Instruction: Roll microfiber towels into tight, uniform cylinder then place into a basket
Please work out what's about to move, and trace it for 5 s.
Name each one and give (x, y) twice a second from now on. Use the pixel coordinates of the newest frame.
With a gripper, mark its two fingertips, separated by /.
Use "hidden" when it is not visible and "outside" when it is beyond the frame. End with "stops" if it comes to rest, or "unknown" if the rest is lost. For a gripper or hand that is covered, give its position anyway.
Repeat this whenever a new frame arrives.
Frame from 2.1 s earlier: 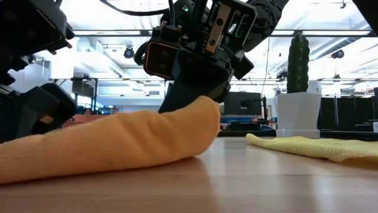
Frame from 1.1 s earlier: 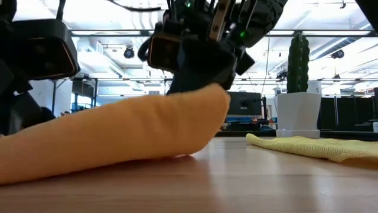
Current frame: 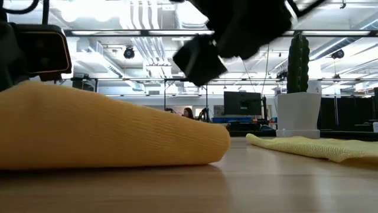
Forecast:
orange microfiber towel: (94, 131) (90, 131) (83, 130) (83, 131) (99, 138) (115, 144) (118, 145) (113, 143) (114, 151) (117, 155) (120, 152)
robot's left gripper: (6, 101)/(6, 100) (5, 97)/(5, 97) outside outside outside outside outside (44, 25)/(29, 11) (76, 118)/(63, 111) (71, 164)/(60, 161) (63, 172)/(49, 170)
robot's right gripper: (219, 58)/(190, 79) (207, 107)/(179, 118) (155, 136)/(148, 128) (159, 162)/(151, 150) (175, 140)/(174, 140) (211, 134)/(210, 135) (204, 128)/(204, 129) (188, 126)/(189, 128) (185, 127)/(185, 128) (192, 125)/(193, 133) (232, 92)/(224, 121)

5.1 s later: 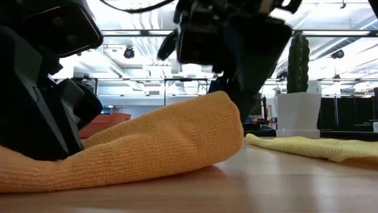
orange microfiber towel: (121, 151) (121, 151) (124, 154) (121, 154) (118, 154) (115, 154) (112, 154) (119, 148) (126, 141) (145, 138) (168, 136)
robot's left gripper: (62, 173)/(48, 171) (44, 181)/(28, 179) (8, 147)/(1, 144) (55, 122)/(55, 122) (53, 116)/(53, 116) (48, 116)/(48, 116) (28, 105)/(16, 94) (57, 72)/(40, 61) (95, 121)/(41, 110) (136, 140)/(95, 149) (153, 144)/(128, 161)
robot's right gripper: (251, 90)/(238, 120) (218, 7)/(197, 25) (224, 42)/(185, 45) (186, 48)/(149, 52) (179, 109)/(143, 102) (175, 177)/(158, 170) (177, 169)/(176, 169) (169, 145)/(168, 146) (164, 130)/(164, 130) (161, 126)/(161, 127) (165, 120)/(164, 121)

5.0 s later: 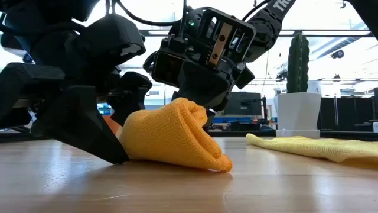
orange microfiber towel: (168, 136) (161, 137) (122, 123) (107, 98) (116, 81) (107, 97) (100, 107) (92, 116) (89, 119) stops
robot's left gripper: (153, 144)/(128, 161) (126, 157)/(125, 157) (94, 148)/(94, 148) (103, 94)/(103, 94) (115, 69)/(115, 69) (107, 89)/(107, 89) (95, 110)/(95, 110) (87, 122)/(87, 122) (82, 127)/(82, 127) (86, 119)/(87, 120) (84, 124)/(85, 125)
robot's right gripper: (165, 120)/(164, 121) (190, 122)/(190, 125) (226, 62)/(223, 70) (220, 5)/(218, 12) (247, 22)/(245, 28) (242, 18)/(243, 21) (245, 17)/(246, 20) (244, 21)/(245, 23) stops

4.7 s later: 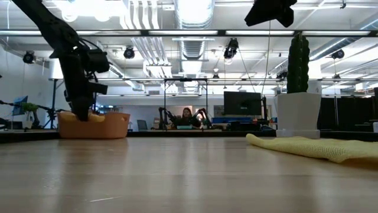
robot's left gripper: (84, 122)/(85, 123) (83, 121)/(85, 123) (102, 99)/(106, 101) (111, 120)/(114, 120) (102, 124)/(102, 124) (106, 118)/(106, 118) (103, 112)/(103, 112) (89, 118)/(89, 118) (82, 115)/(83, 115) (102, 116)/(102, 116) (121, 124)/(121, 124)
robot's right gripper: (245, 22)/(246, 24) (245, 22)/(246, 25) (246, 23)/(247, 26) (244, 20)/(246, 23) (244, 21)/(246, 23) (247, 27)/(248, 29) (247, 27)/(248, 29) (237, 19)/(238, 21) (170, 30)/(171, 31) (168, 38)/(169, 39) (188, 34)/(189, 35)

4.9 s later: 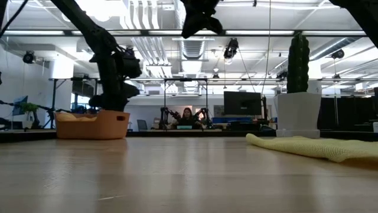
orange microfiber towel: (86, 123) (106, 123) (145, 123) (159, 123) (159, 123) (158, 123) (156, 124) (155, 124) (155, 124) (149, 124) (148, 124)
terracotta plastic basket: (92, 125) (113, 125) (152, 125) (168, 125) (168, 125) (165, 125) (162, 125) (159, 125) (159, 125) (153, 125) (152, 125)
robot's left gripper: (118, 123)/(118, 123) (140, 123)/(140, 123) (180, 113)/(180, 113) (170, 104)/(171, 104) (150, 112)/(150, 112) (153, 113)/(153, 113) (141, 126)/(141, 126) (141, 125)/(141, 125) (142, 116)/(142, 116) (130, 113)/(130, 113) (140, 96)/(145, 92)
robot's right gripper: (183, 36)/(184, 37) (208, 16)/(209, 17) (233, 3)/(234, 4) (229, 22)/(229, 23) (186, 49)/(187, 50) (173, 88)/(174, 89) (174, 108)/(175, 108) (177, 105)/(178, 105) (190, 89)/(191, 90) (206, 99)/(208, 99) (233, 107)/(235, 108)

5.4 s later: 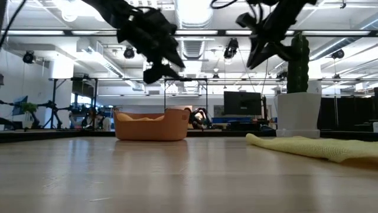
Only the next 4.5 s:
orange microfiber towel: (148, 124) (148, 124) (144, 125) (119, 125) (103, 124) (98, 124) (94, 124) (94, 124) (96, 124) (100, 125)
terracotta plastic basket: (152, 125) (152, 125) (148, 125) (123, 125) (108, 124) (103, 124) (99, 124) (99, 124) (101, 124) (103, 124)
robot's left gripper: (179, 78)/(183, 70) (161, 118)/(164, 117) (142, 128)/(144, 128) (110, 128)/(111, 129) (98, 128)/(99, 129) (94, 124)/(95, 125) (100, 117)/(101, 118) (111, 113)/(113, 114) (126, 119)/(128, 119) (130, 115)/(132, 115)
robot's right gripper: (247, 69)/(249, 70) (265, 66)/(266, 67) (273, 59)/(274, 60) (271, 55)/(272, 56) (267, 52)/(269, 53) stops

